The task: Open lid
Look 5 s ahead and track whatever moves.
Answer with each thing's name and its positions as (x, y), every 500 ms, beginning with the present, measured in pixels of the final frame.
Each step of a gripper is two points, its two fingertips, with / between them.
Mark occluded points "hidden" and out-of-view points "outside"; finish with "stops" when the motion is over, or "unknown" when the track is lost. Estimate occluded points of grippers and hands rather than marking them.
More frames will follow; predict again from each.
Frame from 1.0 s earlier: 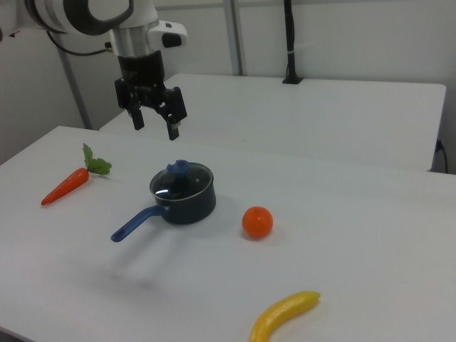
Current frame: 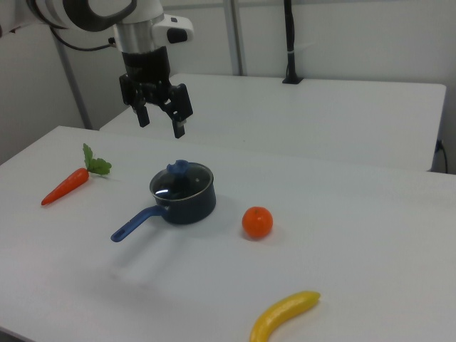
glass lid with blue knob: (182, 180) (182, 180) (182, 180) (182, 180) (182, 180) (182, 180) (182, 180) (183, 180) (183, 180) (192, 198) (201, 218)
gripper: (180, 136)/(147, 126) (178, 136)/(146, 125) (179, 138)/(148, 126) (184, 131)/(160, 117) (177, 146)/(155, 134) (187, 164)/(166, 152) (187, 169)/(167, 158) (186, 175)/(170, 165) (186, 174)/(173, 166) (187, 165)/(173, 157) (202, 190)/(185, 181)

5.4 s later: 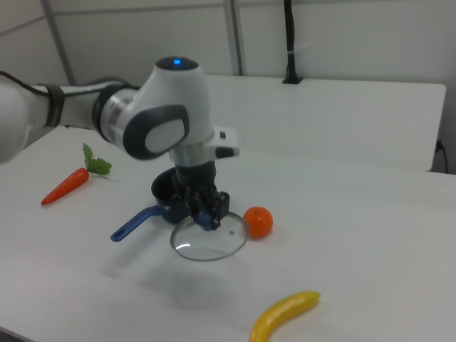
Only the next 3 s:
glass lid with blue knob: (209, 235) (212, 244) (215, 252) (217, 259) stops
gripper: (215, 226)/(197, 215) (221, 244)/(203, 234) (223, 253)/(206, 242) (223, 253)/(205, 242) (224, 218)/(199, 201) (161, 155)/(133, 143) (153, 156)/(124, 144)

